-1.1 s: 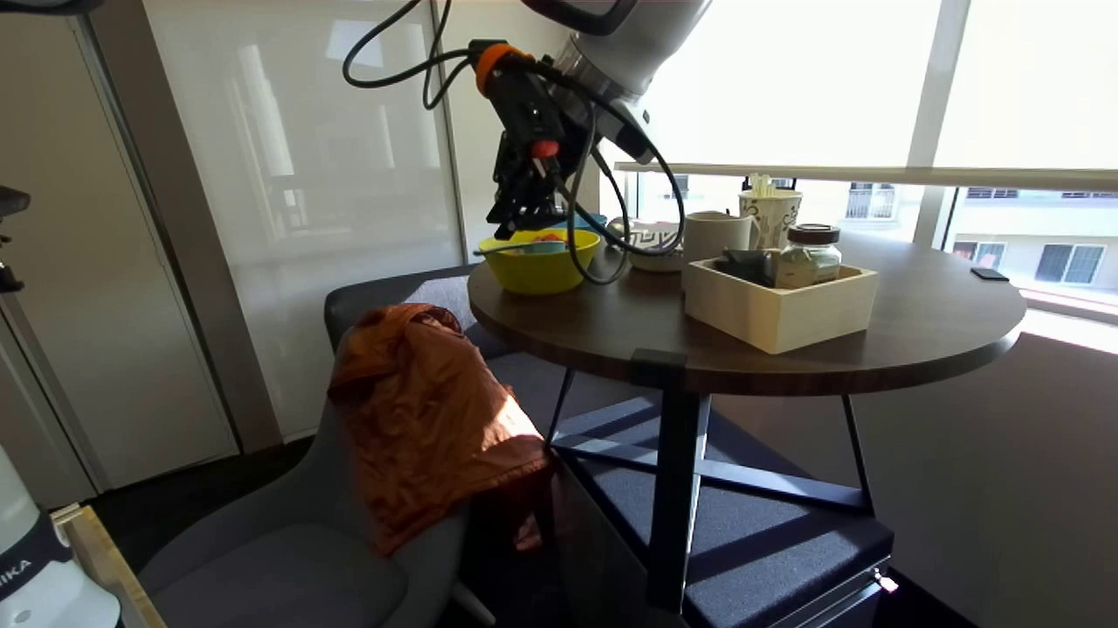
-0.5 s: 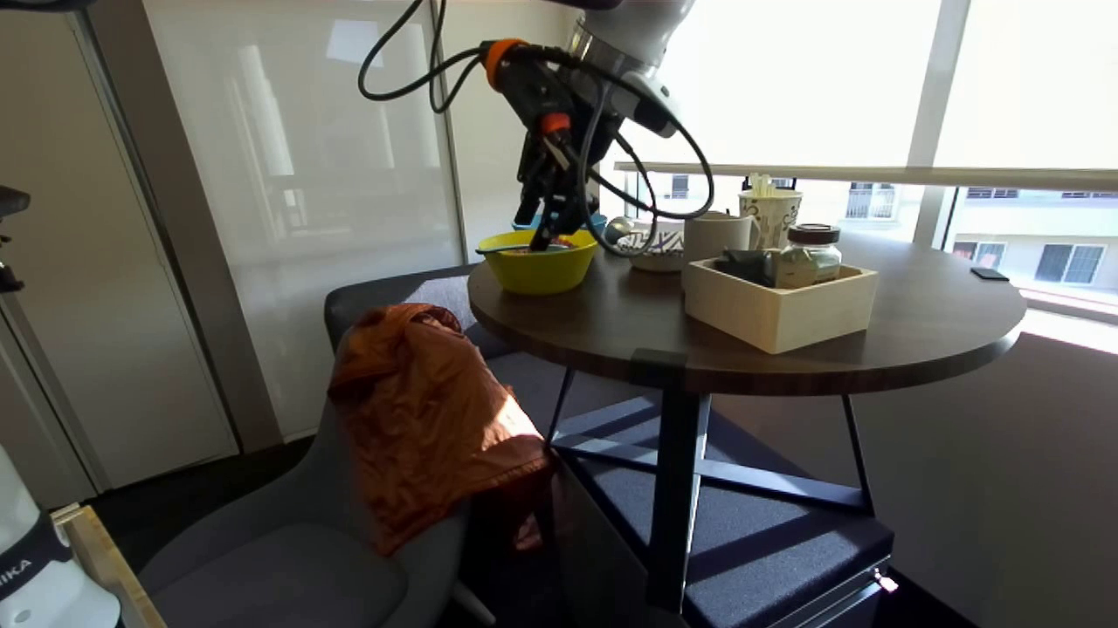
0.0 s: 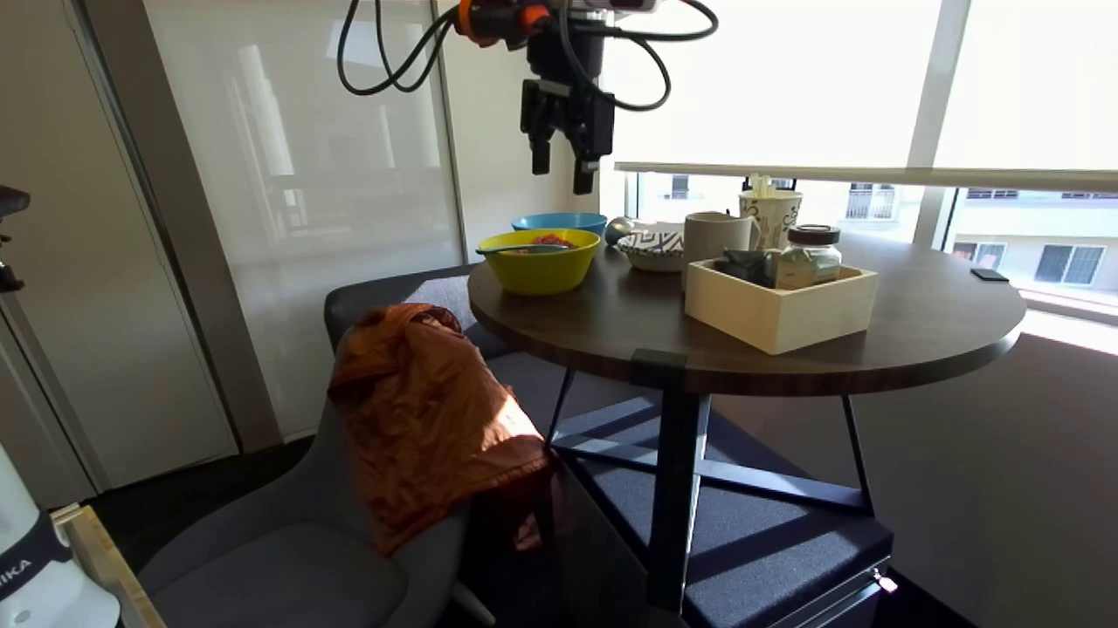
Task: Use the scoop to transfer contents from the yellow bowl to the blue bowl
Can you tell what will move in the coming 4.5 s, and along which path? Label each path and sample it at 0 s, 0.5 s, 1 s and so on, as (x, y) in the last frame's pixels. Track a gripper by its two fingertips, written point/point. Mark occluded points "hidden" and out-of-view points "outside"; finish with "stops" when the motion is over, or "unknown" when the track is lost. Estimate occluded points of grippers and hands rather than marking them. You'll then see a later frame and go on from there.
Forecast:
blue scoop: (526, 248) (526, 248) (526, 248) (526, 248) (526, 248) (527, 248) (537, 249) (552, 250) stops
gripper: (579, 192)/(542, 175) (553, 199)/(514, 193) (545, 216)/(507, 208) (533, 246)/(496, 236) (528, 258)/(492, 250) (531, 258)/(496, 252) (548, 256)/(512, 256) (573, 257)/(538, 264) (569, 255)/(533, 256) (558, 181)/(520, 180)

